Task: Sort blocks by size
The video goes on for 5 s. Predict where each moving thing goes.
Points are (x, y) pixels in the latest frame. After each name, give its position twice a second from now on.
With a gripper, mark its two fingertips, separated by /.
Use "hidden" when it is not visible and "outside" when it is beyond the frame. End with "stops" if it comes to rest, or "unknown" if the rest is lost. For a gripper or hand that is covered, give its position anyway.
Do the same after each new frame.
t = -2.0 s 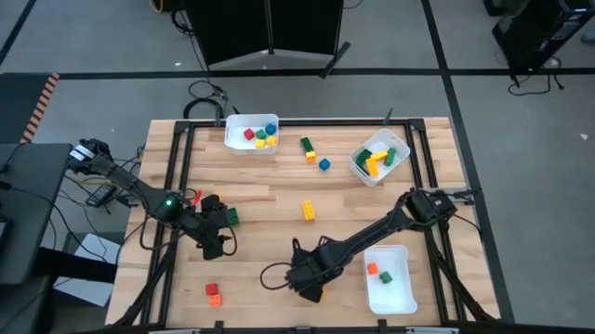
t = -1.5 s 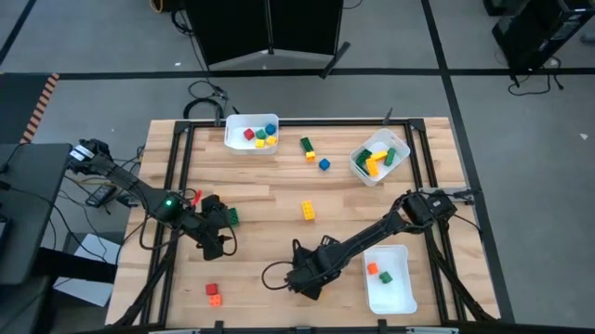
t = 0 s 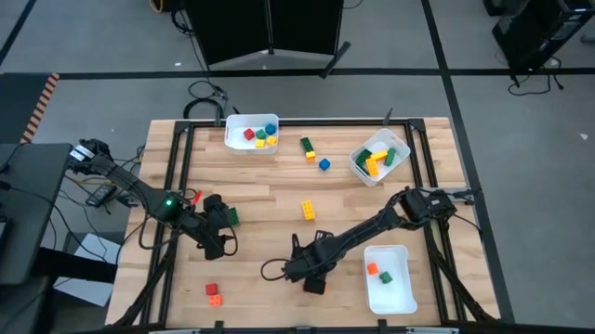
robot's left gripper: (234, 223)/(235, 237) (235, 223)/(236, 238) (236, 224)/(236, 238) (237, 224)/(237, 239) (247, 228)/(248, 242) (249, 215)/(253, 229) (252, 216)/(255, 229) (252, 213)/(256, 229) (252, 214)/(256, 231) (239, 211)/(244, 225) (221, 208)/(224, 223)
robot's right gripper: (316, 270)/(319, 258) (316, 269)/(318, 260) (317, 251)/(321, 243) (333, 189)/(338, 181) (363, 158)/(370, 154) (371, 156)/(378, 153) (369, 157)/(378, 152) (368, 153)/(381, 147) (374, 153)/(389, 147) (372, 156)/(386, 150) (371, 157)/(384, 151)

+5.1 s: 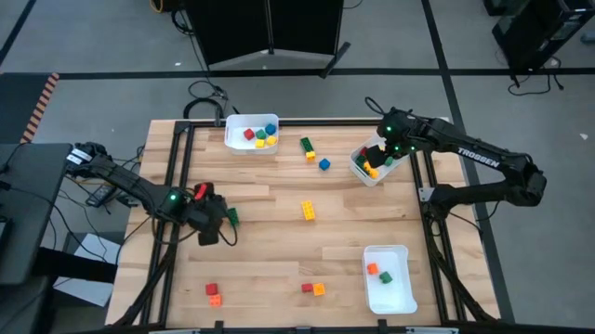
orange square block: hidden hidden hidden hidden hidden hidden hidden (286, 227) (309, 236) (346, 251) (384, 266)
robot's left gripper: (222, 207)/(223, 222) (221, 204)/(224, 219) (223, 206)/(224, 220) (226, 210)/(228, 222) (226, 213)/(228, 221) (234, 212)/(236, 220) (252, 204)/(254, 213) (275, 211)/(277, 220) (329, 233)/(331, 244) (384, 256)/(386, 267) (389, 260)/(393, 272)
robot's right gripper: (371, 157)/(384, 151) (368, 159)/(381, 153) (366, 158)/(379, 152) (367, 158)/(379, 152) (366, 158)/(378, 151) (366, 157)/(378, 151) (365, 162)/(376, 156) (371, 189)/(375, 175) (373, 200)/(375, 186) (381, 210)/(379, 195) (382, 214)/(380, 199)

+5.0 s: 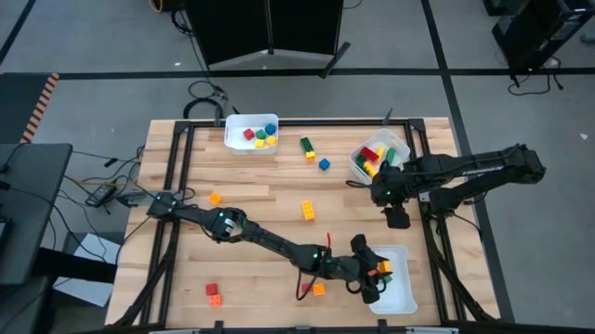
orange square block: (384, 266) (380, 278) (378, 283) stops
robot's left gripper: (389, 260)/(393, 272) (389, 259)/(392, 272) (369, 249)/(371, 263) (304, 213)/(312, 222) (271, 221)/(279, 230) (260, 224)/(262, 235) (255, 214)/(255, 225) (256, 227)/(255, 238) (253, 224)/(252, 235) (253, 222)/(253, 233) (254, 217)/(254, 228)
robot's right gripper: (382, 214)/(380, 199) (382, 214)/(380, 200) (379, 215)/(378, 200) (367, 214)/(368, 200) (340, 208)/(343, 194) (312, 208)/(318, 197) (298, 182)/(307, 172) (299, 176)/(309, 169) (303, 149)/(314, 145) (300, 144)/(310, 139) (297, 141)/(310, 134)

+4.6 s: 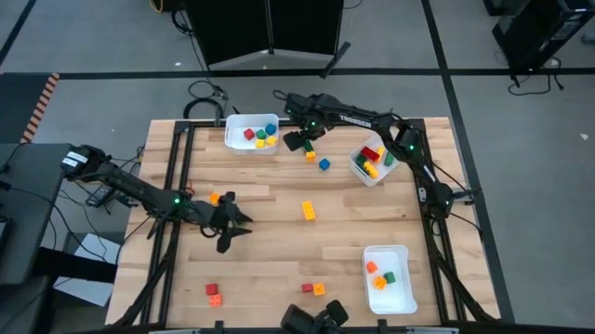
long green brick: (307, 145) (307, 145) (307, 145) hidden (314, 147) hidden hidden hidden hidden hidden (383, 155)
robot's right gripper: (300, 145)/(310, 140) (297, 140)/(312, 132) (300, 147)/(314, 139) (301, 152)/(312, 147) (308, 153)/(314, 150) (311, 142)/(317, 138) (330, 132)/(336, 127) (374, 144)/(382, 143) (381, 157)/(389, 157) stops

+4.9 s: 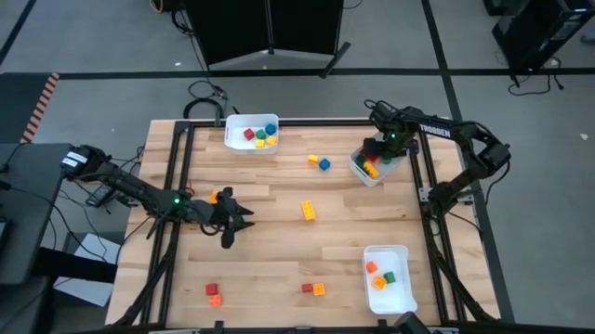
robot's left gripper: (255, 214)/(255, 224) (255, 214)/(255, 224) (255, 214)/(255, 224) (255, 214)/(255, 224) (255, 213)/(256, 224) (253, 207)/(255, 219) (261, 208)/(264, 219) (254, 197)/(262, 211) (256, 202)/(267, 216) (235, 235)/(253, 244) (204, 280)/(226, 282)
robot's right gripper: (380, 158)/(390, 158) (376, 157)/(392, 157) (376, 150)/(393, 151) (376, 146)/(392, 145) (367, 178)/(374, 173) (364, 195)/(371, 190) (365, 197)/(371, 192) (366, 205)/(371, 199) stops

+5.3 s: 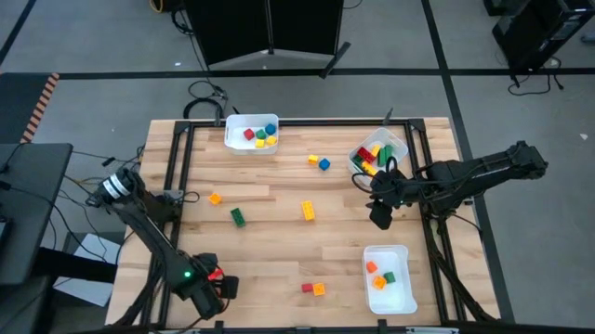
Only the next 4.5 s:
robot's left gripper: (204, 289)/(227, 291) (203, 288)/(226, 290) (208, 286)/(229, 290) (208, 292)/(220, 294) (212, 290)/(220, 291) (228, 283)/(237, 284) (265, 226)/(272, 231) (260, 148)/(265, 153) (242, 122)/(246, 127) (241, 128)/(246, 133)
robot's right gripper: (367, 207)/(370, 199) (367, 209)/(370, 201) (365, 209)/(369, 201) (365, 209)/(369, 201) (365, 209)/(369, 201) (365, 209)/(369, 200) (360, 200)/(364, 192) (358, 194)/(363, 187) (355, 180)/(362, 175) (355, 178)/(361, 174)

